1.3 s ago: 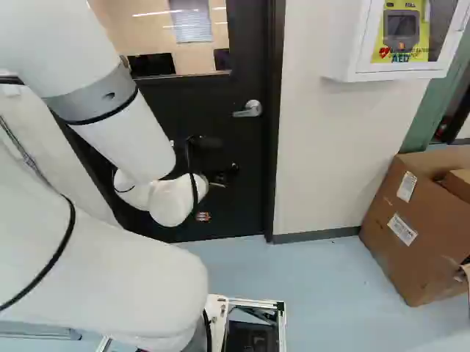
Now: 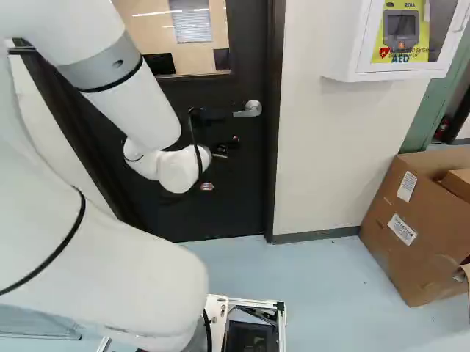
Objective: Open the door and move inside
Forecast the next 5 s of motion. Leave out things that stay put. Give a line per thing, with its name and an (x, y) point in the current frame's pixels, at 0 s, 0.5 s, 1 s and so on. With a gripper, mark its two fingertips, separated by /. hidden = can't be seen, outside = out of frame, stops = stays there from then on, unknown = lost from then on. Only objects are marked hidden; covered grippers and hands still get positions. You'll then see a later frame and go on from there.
black robot gripper: (235, 138)/(239, 142) (237, 126)/(241, 129) (240, 113)/(243, 117) (242, 102)/(246, 106) (244, 98)/(248, 102) (244, 104)/(248, 107) (245, 111)/(248, 114) (245, 119)/(248, 122) (245, 125)/(249, 129) (246, 130)/(249, 133) (246, 132)/(249, 135)

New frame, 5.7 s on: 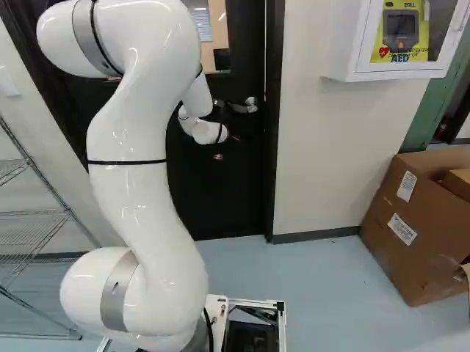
black door with window: (171, 107) (170, 106) (169, 105) (167, 104) (166, 104) (163, 103) (160, 102) stops
black robot gripper: (245, 131)/(248, 134) (242, 129)/(246, 132) (240, 128)/(243, 131) (236, 126)/(239, 129) (229, 125)/(232, 127) (222, 123)/(225, 126) (218, 122)/(221, 125) (217, 123)/(220, 126) (217, 123)/(220, 126) (219, 124)/(222, 127) (223, 126)/(225, 128)

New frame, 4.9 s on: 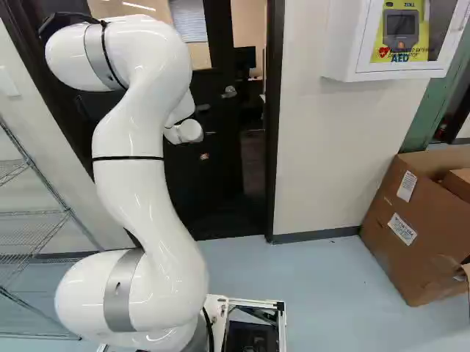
black door with window: (158, 101) (158, 101) (158, 101) (158, 101) (158, 101) (158, 101) (158, 102) (158, 104) (163, 106) (166, 109) (165, 111)
black robot gripper: (222, 125)/(225, 128) (225, 126)/(228, 129) (228, 127)/(231, 130) (231, 128)/(235, 131) (233, 130)/(236, 133) stops

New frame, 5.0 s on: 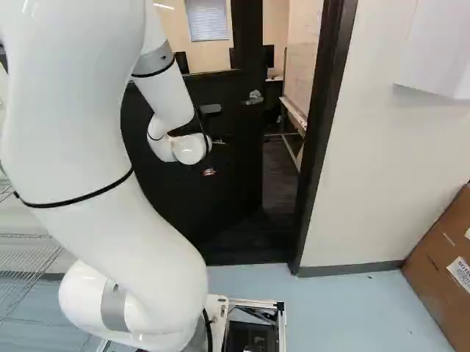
black door with window: (165, 111) (164, 114) (163, 117) (163, 117) (160, 116) (156, 114) (150, 113) (144, 111) (137, 110) (131, 109) (124, 109)
black robot gripper: (232, 132)/(236, 136) (232, 132)/(236, 136) (232, 132)/(236, 136) (232, 132)/(236, 136) (230, 129)/(234, 133) (226, 127)/(230, 131) (221, 125)/(224, 128) (216, 123)/(219, 126) (210, 122)/(213, 125) (204, 121)/(207, 124) (197, 121)/(200, 124)

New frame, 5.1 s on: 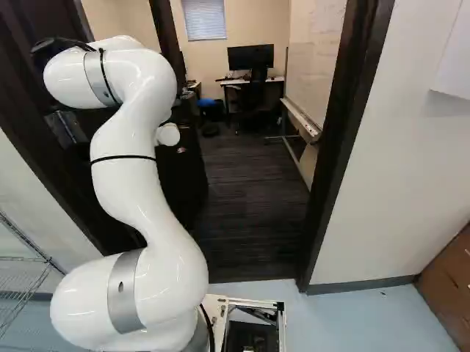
black door with window: (123, 109) (115, 109) (108, 109) (103, 109) stops
black robot gripper: (195, 121)/(198, 124) (188, 122)/(191, 125) (182, 122)/(185, 125) (178, 122)/(181, 125) (180, 122)/(183, 125) (187, 122)/(190, 125) (195, 122)/(198, 125) (203, 121)/(206, 124) (210, 121)/(213, 124) (217, 122)/(220, 125) (223, 122)/(226, 125)

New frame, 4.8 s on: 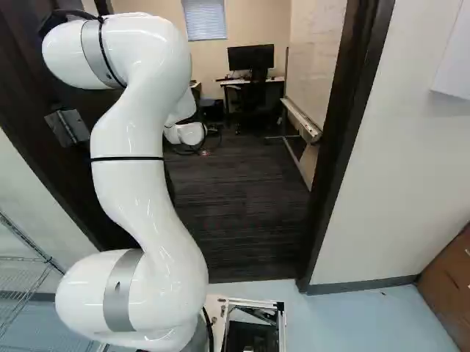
black robot gripper: (222, 122)/(225, 125) (224, 122)/(227, 125) (226, 123)/(229, 126) (229, 125)/(232, 128) (231, 131)/(235, 135) (233, 142)/(237, 146) (233, 152)/(237, 156) (234, 160)/(238, 166) (234, 163)/(238, 168) stops

